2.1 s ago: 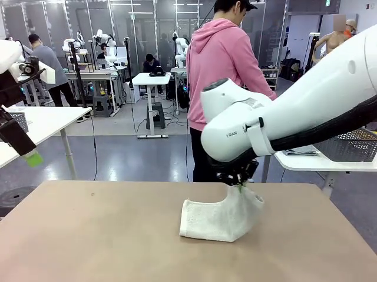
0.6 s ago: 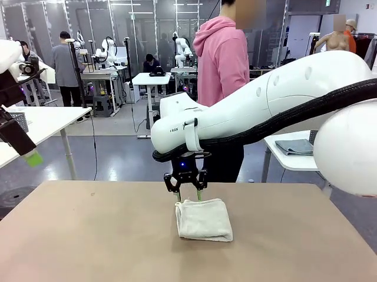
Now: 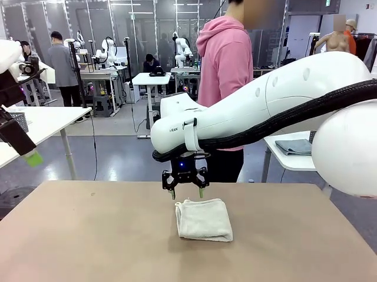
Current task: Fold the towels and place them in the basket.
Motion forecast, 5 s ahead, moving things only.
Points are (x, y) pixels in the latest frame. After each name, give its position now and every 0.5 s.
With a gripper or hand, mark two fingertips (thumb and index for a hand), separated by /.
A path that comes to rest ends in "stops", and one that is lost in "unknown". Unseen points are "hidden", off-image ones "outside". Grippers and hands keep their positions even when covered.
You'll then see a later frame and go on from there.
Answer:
green towel: hidden hidden hidden hidden (307, 86) hidden (287, 130) (287, 130) (285, 129) stops
hand on the left: outside outside outside outside (321, 66)/(324, 69) (295, 91)/(299, 95) (276, 113)/(277, 118) (278, 112)/(280, 116) outside outside outside
hand on the right: outside outside outside outside (297, 62)/(300, 65) (277, 85)/(280, 88) outside outside outside outside outside
robot's right gripper: (201, 197)/(175, 198) (200, 197)/(175, 198) (200, 197)/(175, 198) (207, 192)/(180, 192) (252, 206)/(226, 197) (244, 219)/(223, 206) (236, 220)/(217, 205) (230, 221)/(211, 206) (223, 222)/(208, 210) (218, 220)/(211, 215) (214, 218)/(214, 218)

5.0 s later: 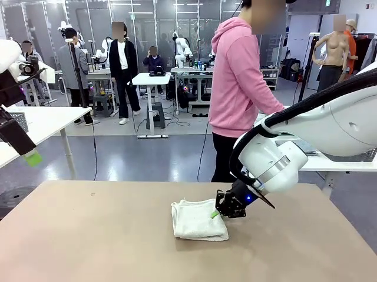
white towel: (199, 220) (199, 220) (206, 217) (250, 217) (290, 220) (299, 222) (301, 223) stops
green towel: (283, 128) (283, 128) (277, 122) (272, 117) (273, 118) (274, 121) (274, 125) (269, 125) (277, 123) (293, 131) (295, 142)
hand on the left: outside outside outside (245, 158)/(237, 162) (253, 154)/(246, 159) (252, 149)/(245, 154) (255, 141)/(250, 146) (279, 124)/(278, 130) (288, 120)/(287, 125) (306, 126)/(304, 132) (289, 144)/(289, 150)
hand on the right: outside outside (265, 110)/(269, 112) (265, 103)/(272, 103) (271, 104)/(278, 105) (275, 113)/(282, 114) (277, 122)/(286, 123) outside outside (255, 123)/(257, 126) outside
robot's right gripper: (214, 218)/(214, 218) (214, 218)/(214, 218) (218, 211)/(218, 211) (260, 207)/(260, 207) (308, 213)/(308, 213) (314, 218)/(314, 218) (323, 217)/(312, 212) (332, 217)/(312, 208) (335, 212)/(309, 204) (336, 214)/(310, 205) (338, 206)/(312, 200)

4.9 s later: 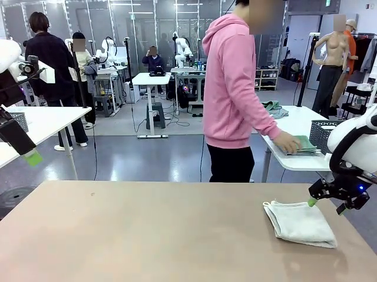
light blue towel: (274, 112) (274, 112) (274, 110) (268, 112) (235, 128) (202, 144) (175, 152) (172, 140) (170, 176) (168, 212) (167, 234)
hand on the left: (298, 142)/(300, 149) (250, 153)/(242, 157) (252, 149)/(245, 155) (247, 146)/(241, 151) (213, 142)/(209, 148) (179, 139)/(178, 144) (147, 129)/(148, 135) (128, 110)/(128, 118) (129, 141)/(129, 151) (130, 172)/(131, 183) (142, 185)/(143, 196)
hand on the right: outside (263, 113)/(268, 115) (270, 105)/(275, 105) (270, 101)/(275, 100) (245, 110)/(247, 112) (219, 120)/(220, 124) (202, 124)/(202, 130) (214, 115)/(219, 122) (214, 149)/(220, 154) (214, 183)/(220, 187) (217, 194)/(224, 198)
robot's left gripper: (36, 161)/(19, 143) outside outside outside outside stops
robot's right gripper: (337, 212)/(311, 204) (359, 156)/(333, 156) outside outside outside stops

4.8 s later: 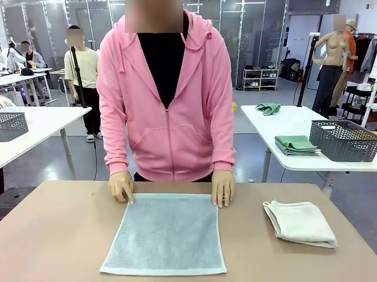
green towel: (268, 109) (268, 109) (268, 109) (268, 109) (268, 109) (268, 109) (268, 109) (268, 109) (267, 109) (264, 108) (258, 105)
hand on the left: (131, 191)/(132, 203) (158, 177)/(159, 186) (185, 162)/(185, 169) (210, 149)/(209, 155) (233, 136)/(231, 141) (256, 123)/(253, 128) (264, 119)/(261, 124) (272, 114)/(269, 120) (261, 109)/(258, 113) (265, 100)/(262, 104) (267, 98)/(264, 102)
hand on the right: (214, 203)/(220, 207) (222, 180)/(228, 185) (229, 157)/(236, 163) outside outside outside outside outside outside outside outside
robot's left gripper: outside outside outside outside outside outside outside (11, 178)/(18, 146) (31, 218)/(42, 181) (31, 218)/(41, 180) (62, 234)/(76, 200)
robot's right gripper: outside outside outside outside outside outside outside/(374, 119) (319, 154)/(325, 187) (298, 201)/(308, 239) (299, 194)/(309, 231) (264, 224)/(276, 260)

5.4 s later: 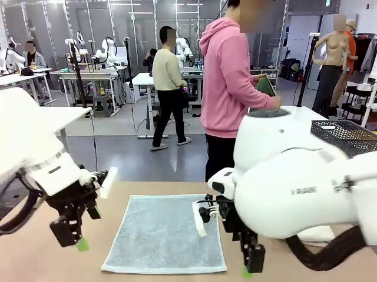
green towel: (263, 96) (269, 112) (274, 110) (305, 97) (289, 126) (285, 126) (283, 125) (284, 125) hidden hidden hidden
hand on the left: (280, 100)/(279, 106) (285, 113)/(283, 120) (297, 96)/(296, 102) (302, 89)/(303, 95) (275, 123)/(273, 130) (274, 121)/(272, 128) (286, 113)/(285, 119) (297, 115)/(295, 121) outside outside outside
hand on the right: (263, 76)/(267, 75) (272, 86)/(275, 88) (278, 83)/(282, 85) (282, 78)/(285, 80) outside outside outside outside outside outside outside
robot's left gripper: (85, 249)/(98, 218) (97, 274)/(108, 244) (97, 281)/(107, 252) outside/(107, 260) outside/(108, 265) outside/(110, 268) outside/(109, 268) (106, 276)/(107, 274) (109, 267)/(109, 267) (115, 235)/(115, 235) (115, 237)/(115, 236)
robot's right gripper: (238, 243)/(248, 277) (224, 259)/outside (225, 263)/outside (222, 262)/outside (223, 266)/outside (221, 268)/outside (221, 268)/(223, 281) (220, 273)/(220, 274) (221, 270)/(221, 271) (221, 238)/(221, 238) (221, 239)/(221, 240)

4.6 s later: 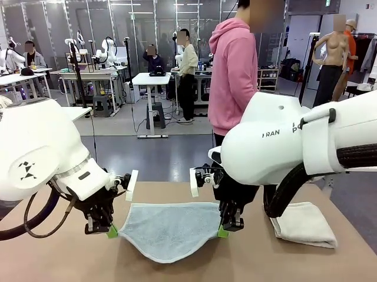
light blue towel: (170, 229) (170, 230) (172, 227) (174, 223) (175, 219) stops
robot's left gripper: (115, 234)/(115, 234) (115, 235)/(115, 235) (124, 210)/(124, 209) (132, 197)/(132, 197) (133, 195)/(133, 195) (130, 196)/(130, 196) (132, 195)/(133, 189) (130, 196)/(132, 183) (129, 198)/(131, 182) (130, 185)/(128, 169) (109, 164)/(98, 148)
robot's right gripper: (221, 236)/(221, 236) (220, 238)/(220, 238) (211, 214)/(211, 214) (215, 202)/(215, 202) (218, 198)/(218, 198) (221, 199)/(221, 199) (220, 190)/(218, 195) (223, 188)/(218, 198) (223, 187)/(217, 201) (226, 186)/(217, 199) (237, 187)/(217, 196)

